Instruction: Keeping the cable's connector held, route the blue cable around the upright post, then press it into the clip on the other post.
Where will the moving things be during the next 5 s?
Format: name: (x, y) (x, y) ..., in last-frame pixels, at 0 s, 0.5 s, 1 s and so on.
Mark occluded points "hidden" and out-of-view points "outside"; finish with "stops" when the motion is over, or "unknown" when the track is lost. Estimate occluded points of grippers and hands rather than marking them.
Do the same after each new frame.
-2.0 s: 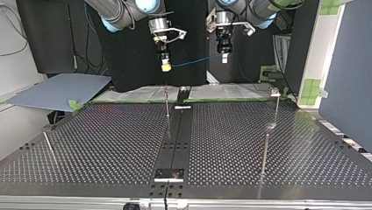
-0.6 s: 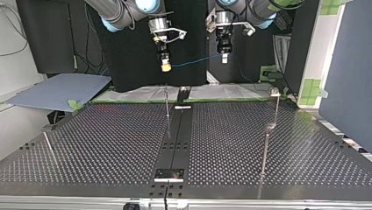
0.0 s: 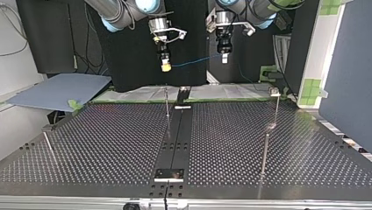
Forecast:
blue cable with connector: (216, 56) (216, 56) (216, 56) (216, 56) (216, 56) (217, 57) (217, 58) (218, 61) (221, 71) (225, 84) (233, 96)
robot's left gripper: (224, 61) (224, 61) (224, 61) (224, 61) (224, 61) (224, 61) (224, 61) (227, 65) (232, 75) (244, 88) (260, 101)
robot's right gripper: (166, 67) (166, 67) (166, 67) (166, 67) (166, 67) (167, 61) (167, 58) (169, 64) (172, 78) (173, 93) (178, 103)

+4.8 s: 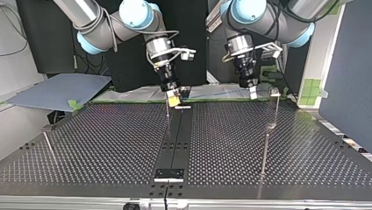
blue cable with connector: (229, 92) (238, 102) (247, 113) (253, 126) (256, 136) (254, 141) (250, 142) (246, 143) (243, 141) (241, 139) (239, 135)
robot's left gripper: (253, 96) (272, 109) (284, 121) (299, 138) (311, 157) (296, 163) (296, 164) (282, 158) (272, 154) (270, 150) (269, 149)
robot's right gripper: (175, 101) (180, 109) (185, 120) (184, 131) (188, 135) (188, 138) (186, 138) (184, 136) (188, 125) (190, 121) (189, 112)

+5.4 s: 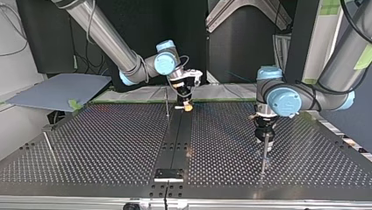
blue cable with connector: (236, 131) (234, 125) (233, 122) (232, 121) (230, 120) (229, 120) (228, 120) stops
robot's right gripper: (189, 104) (189, 94) (188, 87) (182, 75) (178, 74) (170, 70) (162, 66) (158, 63) (152, 63) (148, 69) (150, 70)

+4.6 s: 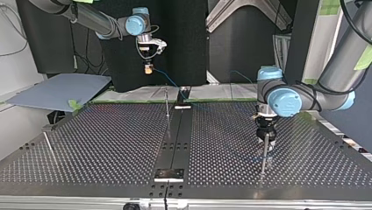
robot's left gripper: (266, 144) (267, 143) (267, 143) (270, 137) (269, 134) (270, 129) (276, 129) (276, 126) (276, 122) (277, 122) (273, 120)

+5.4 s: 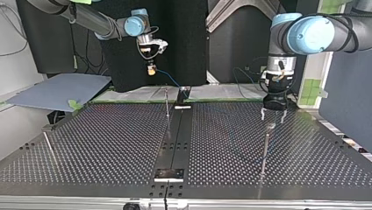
robot's left gripper: (273, 118) (281, 118) (276, 127) (284, 130) (279, 128) (279, 128) (279, 134) (276, 125) (277, 128) (276, 128) (257, 132)

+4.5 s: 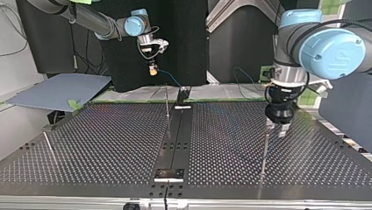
robot's left gripper: (276, 128) (257, 132) (235, 132) (225, 129) (226, 135) (234, 140) (236, 143) (235, 138) (235, 134) (236, 124) (233, 120)

